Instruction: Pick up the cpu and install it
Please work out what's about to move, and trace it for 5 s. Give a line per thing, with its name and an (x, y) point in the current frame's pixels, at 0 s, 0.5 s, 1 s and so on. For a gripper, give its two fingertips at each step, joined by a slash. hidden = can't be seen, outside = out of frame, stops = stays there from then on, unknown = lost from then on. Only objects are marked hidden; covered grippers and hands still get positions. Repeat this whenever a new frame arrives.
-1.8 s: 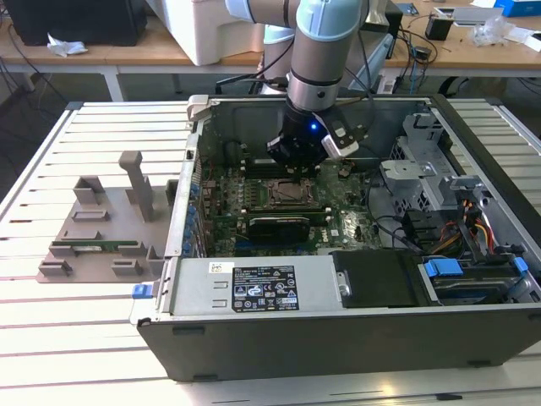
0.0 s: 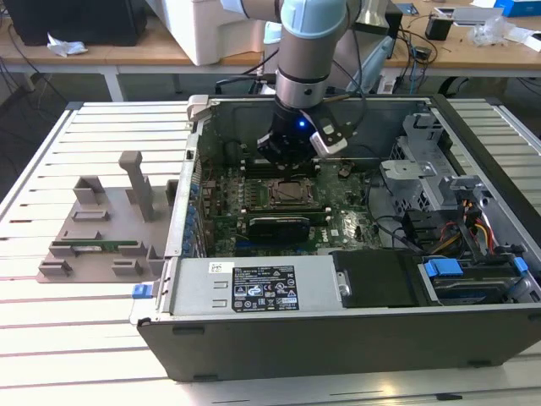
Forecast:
gripper: (288, 177)/(288, 177) (279, 176)/(278, 176) (278, 174)/(278, 174) (278, 173)/(278, 173) (280, 172)/(280, 172) (284, 171)/(284, 171) (288, 170)/(288, 170) (283, 163)/(282, 163) (281, 166)/(281, 166) stops

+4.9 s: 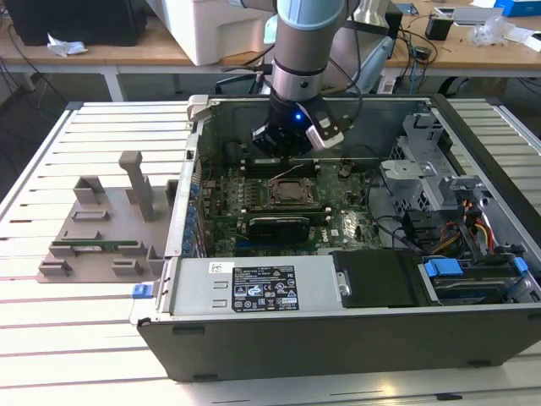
gripper: (281, 169)/(281, 169) (285, 171)/(285, 171) (290, 173)/(290, 173) (293, 174)/(293, 174) (295, 176)/(294, 176) stops

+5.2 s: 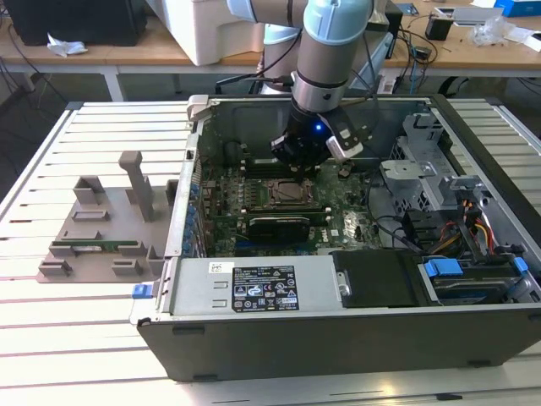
gripper: (297, 178)/(297, 178) (297, 179)/(297, 179) (298, 177)/(297, 177) (299, 178)/(299, 178) (300, 187)/(300, 187) (301, 179)/(301, 179) (303, 169)/(303, 169) (304, 160)/(304, 160) stops

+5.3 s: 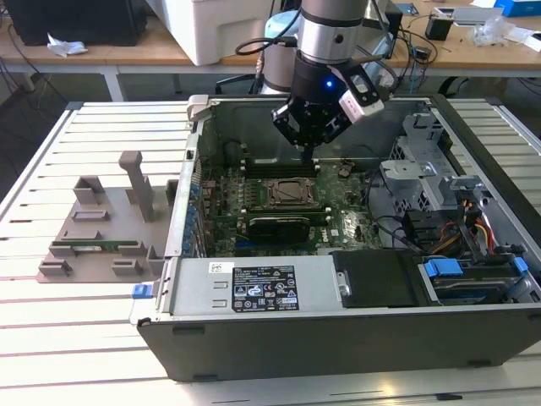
gripper: (305, 162)/(304, 162) (303, 154)/(303, 154) (303, 155)/(302, 155) (303, 160)/(302, 160) (303, 166)/(303, 166) (303, 167)/(303, 168) (303, 169)/(303, 169) (303, 175)/(303, 175) (303, 182)/(303, 182) (303, 185)/(303, 185) (303, 187)/(302, 187)

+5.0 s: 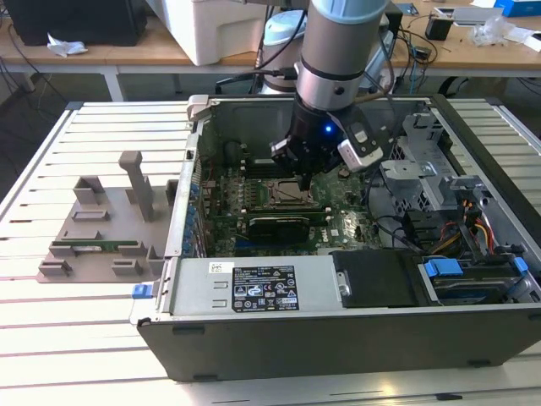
hooked metal socket lever: (287, 195) (287, 195) (287, 196) (286, 200) stops
gripper: (303, 187)/(302, 187) (302, 190)/(302, 190) (299, 194)/(299, 194) (290, 197)/(290, 197) (282, 202)/(282, 202) (269, 206)/(269, 206) (265, 207)/(265, 207) (265, 205)/(264, 205) (264, 205)/(264, 205) (270, 197)/(269, 197) (287, 193)/(286, 193)

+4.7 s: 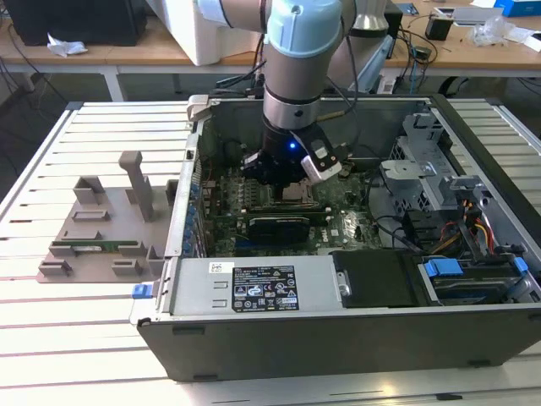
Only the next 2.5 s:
gripper: (277, 195)/(277, 195) (290, 192)/(289, 192) (292, 193)/(291, 193) (292, 189)/(292, 189) (293, 182)/(292, 182) (293, 177)/(293, 177)

